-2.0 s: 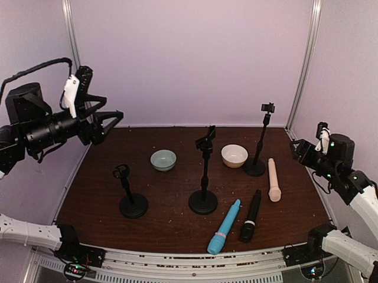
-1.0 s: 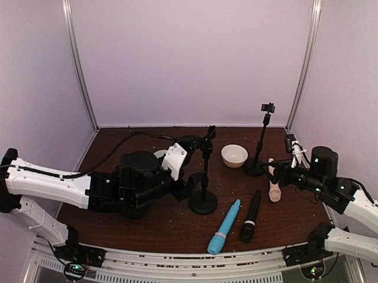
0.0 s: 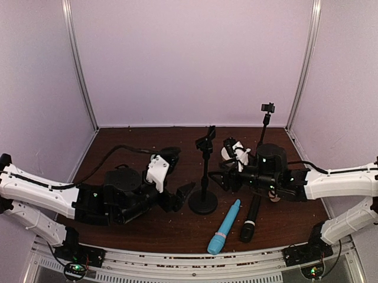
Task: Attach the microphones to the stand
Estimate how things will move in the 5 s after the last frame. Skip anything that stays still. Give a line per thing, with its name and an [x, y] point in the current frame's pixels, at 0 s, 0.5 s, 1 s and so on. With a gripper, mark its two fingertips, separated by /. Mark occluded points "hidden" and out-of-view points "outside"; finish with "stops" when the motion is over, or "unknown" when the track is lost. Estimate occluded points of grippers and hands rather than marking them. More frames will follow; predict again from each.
black telescopic microphone stand with spring clip: [204, 175] [206, 171] [207, 167] [213, 163] [215, 162] [215, 161] [217, 162] [213, 159] [210, 158] stops
robot's left gripper: [174, 168]/[194, 184] [168, 172]/[186, 187] [182, 183]/[196, 199] [191, 179]/[206, 194] [201, 180]/[211, 191] [204, 180]/[211, 188] [207, 181]/[209, 184] [203, 180]/[205, 183] stops
robot's right gripper: [210, 174]/[220, 165] [198, 165]/[202, 162] [202, 155]/[204, 153] [213, 141]/[215, 140] [214, 141]/[216, 141] [215, 141]/[217, 140] [216, 141]/[219, 140] [217, 156]/[229, 152] [207, 164]/[217, 159] [205, 166]/[213, 162] [205, 169]/[208, 167]

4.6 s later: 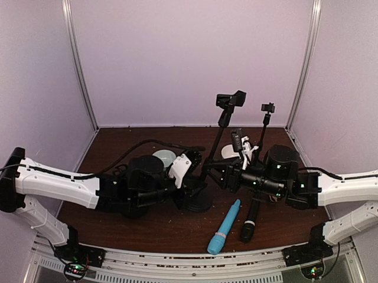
black telescopic microphone stand with spring clip: [211, 157] [209, 157] [201, 149] [197, 148] [196, 150] [197, 149] [199, 148] [197, 148] [186, 150] [184, 151] [183, 151]
robot's left gripper: [203, 181]/[205, 183] [203, 183]/[205, 186] [199, 178]/[200, 181] [195, 176]/[197, 179] [191, 175]/[193, 177] [192, 176]/[195, 179] [197, 172]/[203, 179] [200, 174]/[202, 178] [192, 179]/[194, 182] [187, 176]/[189, 179] [187, 176]/[189, 178]
robot's right gripper: [205, 167]/[212, 163] [204, 171]/[207, 168] [204, 184]/[208, 168] [204, 156]/[216, 149] [193, 155]/[203, 151] [192, 155]/[196, 154] [192, 158]/[196, 155] [191, 160]/[194, 156] [197, 162]/[202, 148] [186, 159]/[195, 153] [179, 153]/[184, 151]

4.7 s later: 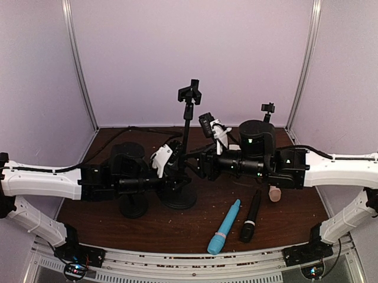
black telescopic microphone stand with spring clip: [184, 152] [183, 151] [189, 149] [195, 146] [198, 150] [196, 151] [193, 149] [195, 151] [200, 157] [203, 157] [202, 152]
robot's left gripper: [187, 176]/[189, 179] [186, 176]/[189, 179] [184, 174]/[189, 180] [186, 169]/[194, 177] [191, 175]/[192, 177] [189, 180]/[190, 182] [185, 176]/[187, 179] [184, 176]/[186, 179] [191, 187]/[192, 190] [192, 188]/[193, 192] [190, 180]/[192, 182]
robot's right gripper: [182, 158]/[191, 153] [179, 154]/[184, 151] [179, 155]/[184, 153] [192, 150]/[197, 148] [191, 151]/[195, 149] [196, 157]/[201, 150] [184, 151]/[191, 149] [187, 152]/[189, 151] [196, 164]/[196, 161] [202, 164]/[205, 154] [190, 163]/[200, 158]

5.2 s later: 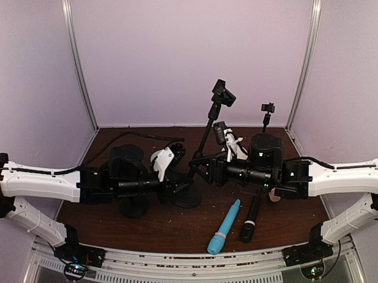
robot's left gripper: [190, 178]/[192, 181] [189, 178]/[191, 181] [190, 170]/[197, 177] [195, 174]/[198, 177] [197, 178]/[199, 182] [193, 182]/[195, 185] [188, 174]/[191, 177] [188, 173]/[191, 176] [192, 178]/[194, 181] [196, 182]/[198, 186] [194, 179]/[198, 185]
robot's right gripper: [191, 162]/[200, 159] [193, 157]/[199, 156] [196, 158]/[200, 158] [196, 158]/[200, 157] [202, 162]/[207, 154] [213, 159]/[221, 152] [196, 153]/[208, 150] [195, 153]/[199, 152] [196, 159]/[198, 156] [200, 165]/[202, 156] [196, 162]/[198, 160]

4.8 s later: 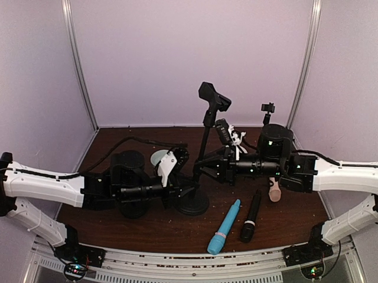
black telescopic microphone stand with spring clip: [201, 154] [204, 152] [202, 152] [199, 153] [193, 154] [195, 177] [195, 184] [197, 184] [201, 184] [205, 185] [207, 177]
robot's left gripper: [196, 182]/[198, 185] [195, 169]/[204, 178] [195, 169]/[201, 175] [197, 168]/[200, 171] [193, 174]/[195, 177] [196, 184]/[198, 187] [198, 186]/[200, 189] [199, 183]/[201, 186] [209, 187]/[210, 190] [212, 189]/[212, 192] [208, 179]/[213, 187]
robot's right gripper: [196, 164]/[199, 160] [199, 158]/[202, 156] [200, 154]/[203, 153] [195, 156]/[198, 154] [206, 154]/[211, 146] [225, 142]/[233, 132] [212, 143]/[219, 138] [230, 157]/[237, 149] [211, 175]/[213, 166] [205, 176]/[205, 173] [207, 166]/[209, 163]

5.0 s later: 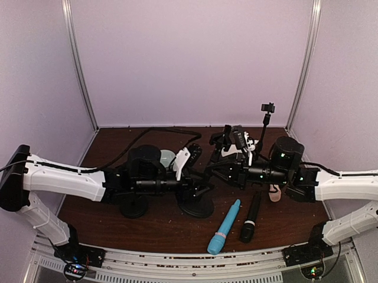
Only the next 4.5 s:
black telescopic microphone stand with spring clip: [207, 177] [205, 174] [204, 174] [207, 177] [209, 175] [199, 171] [202, 176] [211, 184] [213, 186] [213, 183]
robot's left gripper: [208, 179]/[213, 187] [209, 182]/[211, 185] [207, 181]/[209, 184] [212, 189]/[213, 191] [215, 186]/[216, 189] [206, 173]/[209, 176] [204, 183]/[206, 186] [217, 200]/[217, 203] [218, 198]/[218, 201] [218, 197]/[218, 200]
robot's right gripper: [207, 167]/[208, 164] [208, 165]/[211, 160] [223, 165]/[228, 156] [215, 171]/[221, 162] [213, 168]/[214, 165] [206, 161]/[213, 159] [226, 171]/[231, 162] [220, 178]/[220, 167] [217, 183]/[218, 174] [215, 177]/[216, 173]

